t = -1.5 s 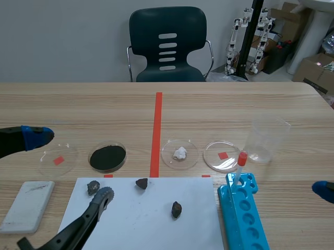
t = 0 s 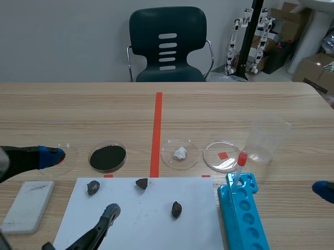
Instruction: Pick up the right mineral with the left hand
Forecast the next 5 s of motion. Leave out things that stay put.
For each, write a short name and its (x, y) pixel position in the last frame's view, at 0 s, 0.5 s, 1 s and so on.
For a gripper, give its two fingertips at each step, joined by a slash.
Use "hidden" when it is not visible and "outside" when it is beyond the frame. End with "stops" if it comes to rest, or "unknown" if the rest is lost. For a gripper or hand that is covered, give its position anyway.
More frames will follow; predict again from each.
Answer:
robot's left gripper: (63, 159)/(111, 203) (111, 198)/(149, 233) (136, 199)/(182, 226) (144, 196)/(188, 217) (164, 198)/(206, 220) (164, 194)/(204, 214) (157, 199)/(197, 218) (165, 207)/(187, 217) (167, 205)/(189, 215) (172, 204)/(187, 211) (176, 206)/(184, 209)

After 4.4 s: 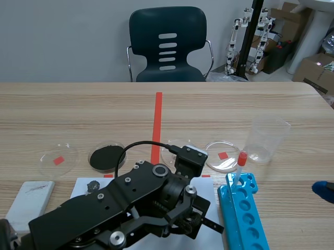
dark brown mineral: hidden hidden hidden hidden (80, 183) (45, 186) (33, 178) stops
robot's left gripper: (171, 205)/(187, 212) (174, 205)/(185, 210) (177, 207)/(182, 209) (158, 185)/(164, 187) (85, 181)/(91, 183) (44, 182)/(52, 185) (31, 175)/(41, 179) (32, 172)/(41, 176) stops

